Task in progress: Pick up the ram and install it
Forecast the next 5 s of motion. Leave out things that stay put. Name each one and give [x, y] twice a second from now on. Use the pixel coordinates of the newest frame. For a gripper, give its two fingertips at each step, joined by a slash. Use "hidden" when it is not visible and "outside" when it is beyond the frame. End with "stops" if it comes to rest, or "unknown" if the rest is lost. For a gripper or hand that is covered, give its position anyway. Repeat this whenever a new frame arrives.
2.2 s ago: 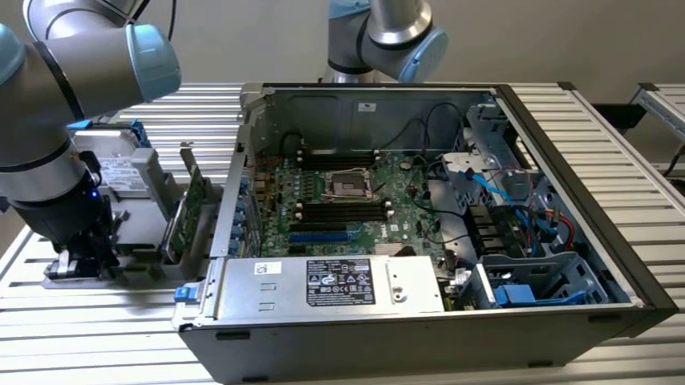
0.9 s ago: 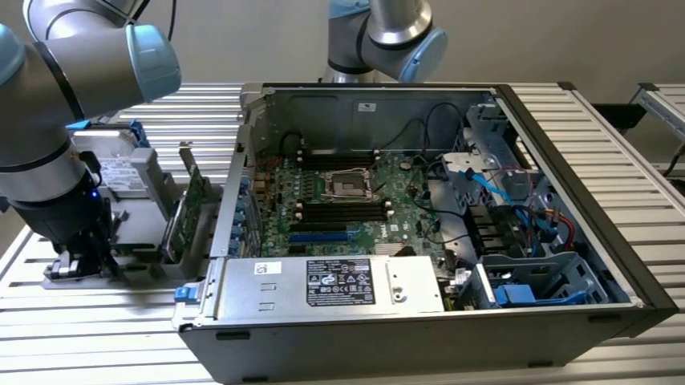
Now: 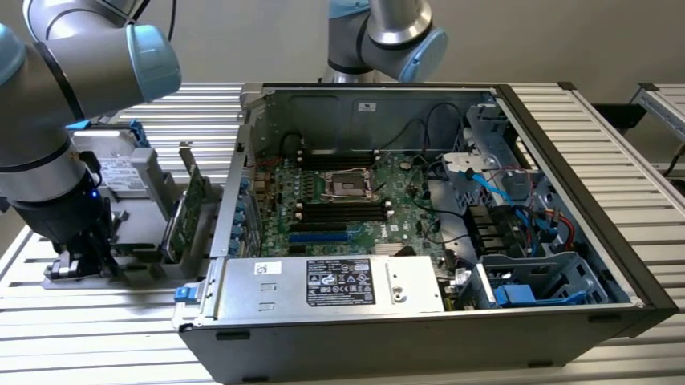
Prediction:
green RAM stick: [102, 273] [99, 270] [95, 265] [88, 258] [81, 250] [74, 241] [70, 235] [70, 229] [76, 221] [83, 213] [89, 206]
gripper: [108, 270]/[107, 273] [106, 268]/[105, 270] [102, 263]/[101, 266] [97, 257]/[96, 260] [90, 249]/[89, 252] [84, 239]/[83, 242] [80, 233]/[79, 235] [81, 230]/[79, 233] [80, 221]/[79, 223] [89, 211]/[87, 214] [101, 205]/[99, 207]

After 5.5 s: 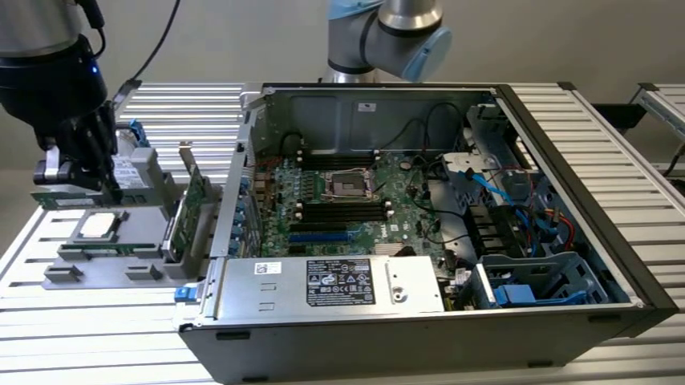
green RAM stick: [95, 198] [105, 191] [115, 183] [128, 179] [143, 175] [158, 171] [173, 167] [188, 164] [205, 161] [221, 158] [238, 155]
gripper: [111, 198]/[110, 200] [119, 190]/[118, 193] [130, 182]/[129, 184] [144, 175]/[143, 178] [159, 171]/[158, 173] [173, 169]/[173, 171] [187, 167]/[187, 170] [203, 164]/[202, 167] [219, 161]/[218, 163] [235, 158]/[235, 161] [251, 156]/[251, 158]

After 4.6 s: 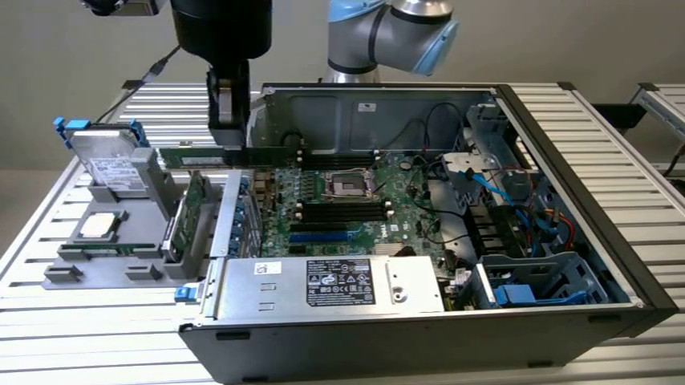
green RAM stick: [225, 157] [242, 155] [257, 152] [271, 150] [286, 147] [297, 144] [308, 141] [321, 140] [327, 143] [334, 147] [339, 152]
gripper: [238, 158]/[238, 160] [254, 155]/[254, 158] [270, 153]/[270, 155] [286, 150]/[286, 152] [297, 147]/[298, 149] [307, 144]/[307, 146] [317, 141]/[317, 143] [329, 140]/[330, 142] [338, 143]/[339, 145] [343, 147]/[343, 149] [346, 152]/[347, 154]

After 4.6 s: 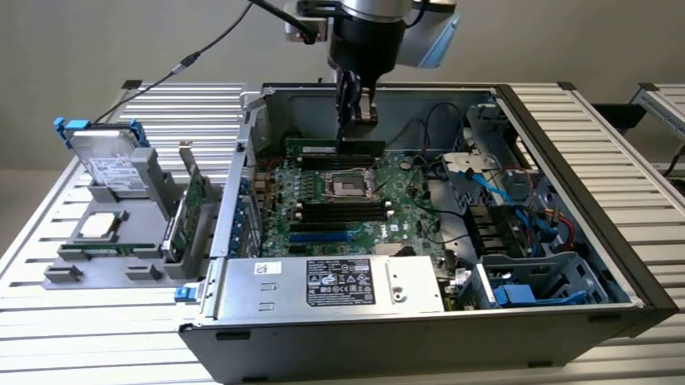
green RAM stick: [335, 148] [339, 153] [340, 158] [342, 161] [343, 164] [344, 168] [344, 172] [344, 179] [345, 184] stops
gripper: [344, 148]/[344, 150] [347, 153]/[347, 155] [348, 158]/[348, 160] [349, 161]/[350, 163] [350, 164]/[351, 166] [351, 168]/[351, 170] [351, 173]/[351, 174] [351, 180]/[352, 182] [352, 185]/[352, 186] stops

